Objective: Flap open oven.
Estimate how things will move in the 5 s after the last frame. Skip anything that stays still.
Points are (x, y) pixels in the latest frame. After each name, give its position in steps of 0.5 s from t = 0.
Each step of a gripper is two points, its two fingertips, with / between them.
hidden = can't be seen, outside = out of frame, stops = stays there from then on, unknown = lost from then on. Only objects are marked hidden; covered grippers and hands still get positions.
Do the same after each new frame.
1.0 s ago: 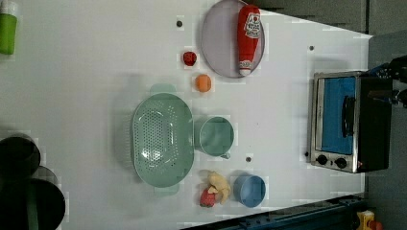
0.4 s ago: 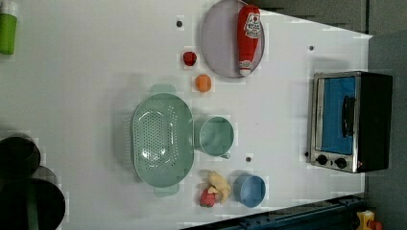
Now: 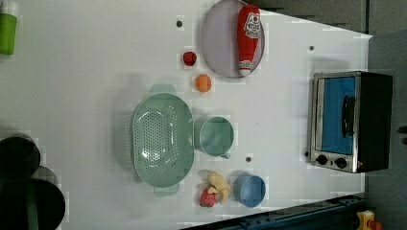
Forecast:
blue oven door with black handle: (338, 116) (338, 116) (338, 116) (338, 116) (338, 116) (338, 116) (337, 116) (330, 115) (315, 114) (303, 114) (303, 114)
robot gripper: (401, 140)/(397, 131) (395, 145)/(392, 138) (402, 137)/(400, 134) (382, 123)/(380, 119) (360, 121)/(357, 119) (354, 120)/(349, 118) (350, 119)/(344, 118) (332, 117)/(327, 117) (304, 116)/(299, 115) (289, 115)/(284, 114) (286, 115)/(280, 113)

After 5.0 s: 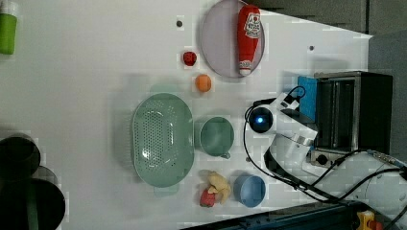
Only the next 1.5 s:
robot gripper: (286, 116)/(280, 114) (286, 105)/(280, 100) (327, 95)/(328, 89) (386, 108)/(386, 101)

